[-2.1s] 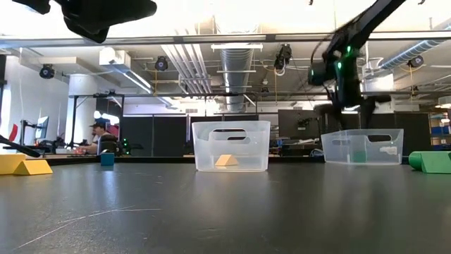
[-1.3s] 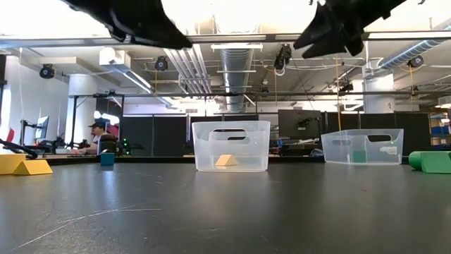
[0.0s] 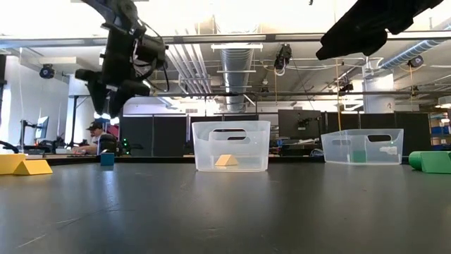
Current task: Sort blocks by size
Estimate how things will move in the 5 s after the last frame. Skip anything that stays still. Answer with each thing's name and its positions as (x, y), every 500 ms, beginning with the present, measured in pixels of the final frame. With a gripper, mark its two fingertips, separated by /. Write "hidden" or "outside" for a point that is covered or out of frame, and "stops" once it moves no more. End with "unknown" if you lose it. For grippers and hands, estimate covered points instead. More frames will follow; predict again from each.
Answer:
blue cube: (107, 159) (107, 159) (107, 159) (107, 159) (107, 159) (107, 159) (107, 159) (101, 147) (101, 128) hidden hidden
left gripper: (100, 115)/(113, 119) (101, 128)/(118, 130) (105, 129)/(121, 132) (106, 133)/(125, 134) (96, 143)/(118, 144) (94, 156)/(119, 159) (98, 158)/(117, 160) (94, 144)/(109, 148) (95, 124)/(109, 131) (123, 90)/(137, 95) (164, 45)/(178, 47)
right gripper: (321, 42)/(316, 56) (321, 42)/(316, 56) (321, 42)/(316, 56) (321, 42)/(316, 56) (321, 42)/(316, 56) (324, 49)/(319, 62) (325, 52)/(320, 65) (325, 52)/(320, 64) (320, 55)/(317, 64) outside outside

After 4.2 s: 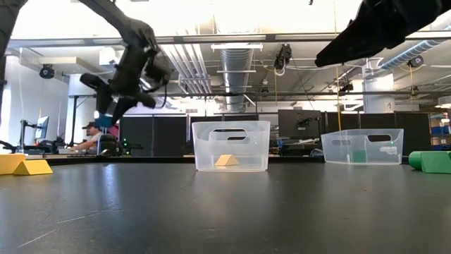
blue cube: (104, 121) hidden hidden hidden hidden hidden hidden hidden (366, 132) (374, 145) (371, 154)
left gripper: (98, 117)/(112, 123) (139, 72)/(153, 76) (181, 27)/(194, 28) (208, 0)/(221, 0) (210, 0)/(224, 0) (204, 9)/(219, 12) (194, 31)/(205, 42) (183, 53)/(190, 73) (178, 65)/(183, 90) (180, 63)/(185, 87) (185, 55)/(188, 80)
right gripper: (317, 56)/(316, 64) outside outside outside outside outside outside outside (359, 135)/(373, 134) (365, 148)/(382, 145) (356, 148)/(376, 145)

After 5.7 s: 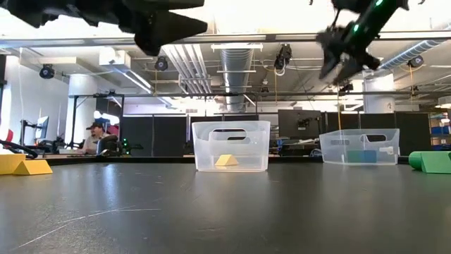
yellow cube: (11, 164) (11, 164) (11, 164) (11, 164) (11, 164) (29, 151) (76, 120) (122, 88) (172, 56) (180, 33) (188, 10)
yellow triangular block: (33, 167) (33, 167) (33, 167) (33, 167) (33, 167) (35, 167) (41, 167) (47, 167) stops
left gripper: (204, 2)/(207, 27) (139, 46)/(145, 65) (75, 90)/(83, 103) (21, 129)/(30, 138) (8, 152)/(15, 162) (21, 152)/(24, 162) (74, 117)/(68, 128) (127, 83)/(113, 95) (180, 42)/(169, 66) (179, 21)/(185, 39) (178, 0)/(202, 11)
right gripper: (320, 78)/(334, 84) (321, 53)/(327, 64) (323, 28)/(321, 43) (325, 9)/(316, 28) (327, 14)/(318, 32) (328, 17)/(319, 35) outside outside (230, 10)/(233, 0) (202, 7)/(212, 0) (175, 4)/(192, 0)

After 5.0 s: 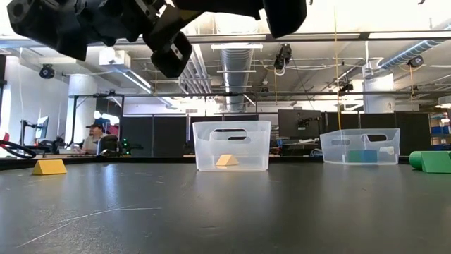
yellow cube: (188, 10) (189, 3) hidden (331, 88) (357, 122) (367, 142) (365, 144) (355, 150) (350, 155) stops
green cube: (354, 156) (354, 156) (354, 156) (354, 156) (354, 156) (354, 156) (354, 156) (347, 156) (343, 156) stops
left gripper: (178, 0)/(202, 11) (175, 0)/(203, 9) (134, 10)/(158, 44) (167, 86)/(167, 84) (171, 100)/(167, 91) (170, 101)/(165, 93) (170, 102)/(165, 94) (170, 103)/(165, 94) (170, 103)/(165, 95) (170, 103)/(165, 95) (102, 122)/(116, 120)
right gripper: (175, 4)/(192, 0) outside outside (325, 93)/(337, 87) (350, 127)/(363, 122) (360, 146)/(373, 142) (357, 148)/(370, 144) (350, 154)/(363, 150) (345, 149)/(363, 145) (335, 114)/(352, 111) (317, 61)/(325, 70)

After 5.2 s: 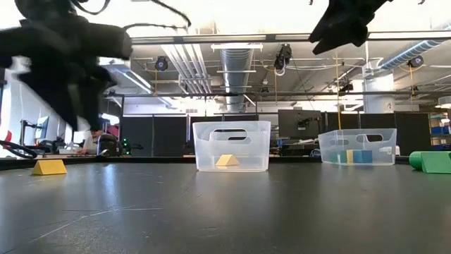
yellow triangular block: (49, 167) (49, 167) (49, 167) (48, 167) (49, 167) (68, 159) (142, 112) (232, 38) (240, 14) hidden hidden
left gripper: (75, 130)/(97, 131) (56, 142)/(82, 142) (37, 154)/(68, 153) (28, 168)/(63, 164) (30, 175)/(64, 170) (53, 164)/(85, 157) (138, 107)/(152, 112) (230, 22)/(231, 52) (226, 0)/(248, 19) (227, 0)/(250, 0) (227, 0)/(250, 0)
right gripper: (309, 40)/(314, 53) (336, 40)/(340, 49) (363, 39)/(366, 45) (374, 39)/(377, 44) (374, 40)/(377, 44) (372, 36)/(374, 41) (349, 41)/(353, 53) (319, 53)/(326, 77) outside outside outside

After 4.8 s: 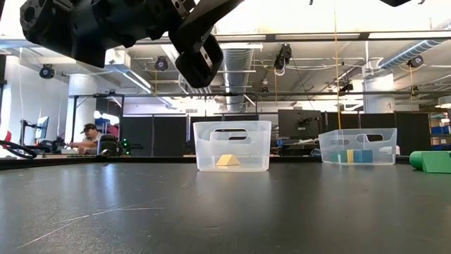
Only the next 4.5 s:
yellow triangular block: hidden hidden (247, 1) hidden hidden (232, 117) (236, 133) (241, 149) (241, 156) (238, 157)
left gripper: (225, 0)/(248, 0) (229, 0)/(252, 0) (235, 0)/(257, 1) (196, 5)/(220, 15) (164, 45)/(175, 57) (181, 92)/(175, 85) (180, 92)/(174, 85) (180, 92)/(174, 85) (181, 84)/(176, 78) (184, 70)/(180, 65)
right gripper: outside outside outside outside outside (224, 116)/(238, 111) (228, 131)/(242, 127) (233, 146)/(246, 142) (285, 131)/(297, 124) (370, 95)/(379, 84)

